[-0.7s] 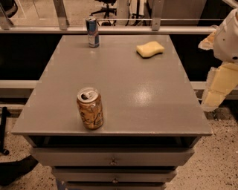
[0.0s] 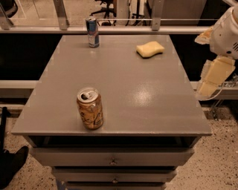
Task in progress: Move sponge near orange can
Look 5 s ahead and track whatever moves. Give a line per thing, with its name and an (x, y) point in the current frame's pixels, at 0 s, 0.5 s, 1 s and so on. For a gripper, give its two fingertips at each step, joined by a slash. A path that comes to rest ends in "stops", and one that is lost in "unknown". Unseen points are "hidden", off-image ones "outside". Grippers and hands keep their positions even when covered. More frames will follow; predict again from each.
robot gripper: (200, 97)/(196, 40) (184, 80)/(186, 33) (167, 62)/(176, 25) (167, 63)/(175, 25) (164, 62)/(175, 27) (160, 59)/(176, 30) (155, 58)/(174, 35) (151, 57)/(170, 38) (148, 56)/(165, 40) (151, 54)/(158, 45) (152, 52)/(156, 45)

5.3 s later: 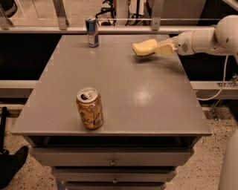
yellow sponge: (146, 48) (144, 54) (141, 63) (140, 64) (136, 66) (132, 72) (127, 82) (123, 90) (118, 98) stops
robot gripper: (154, 50)/(155, 45) (154, 55)/(155, 49) (153, 62)/(154, 56) (151, 63)/(152, 57) (148, 65)/(148, 59) (144, 70)/(145, 63) (139, 79)/(140, 72) (135, 88)/(136, 80) (130, 96)/(131, 88) (129, 98)/(130, 88) (133, 103)/(132, 81)

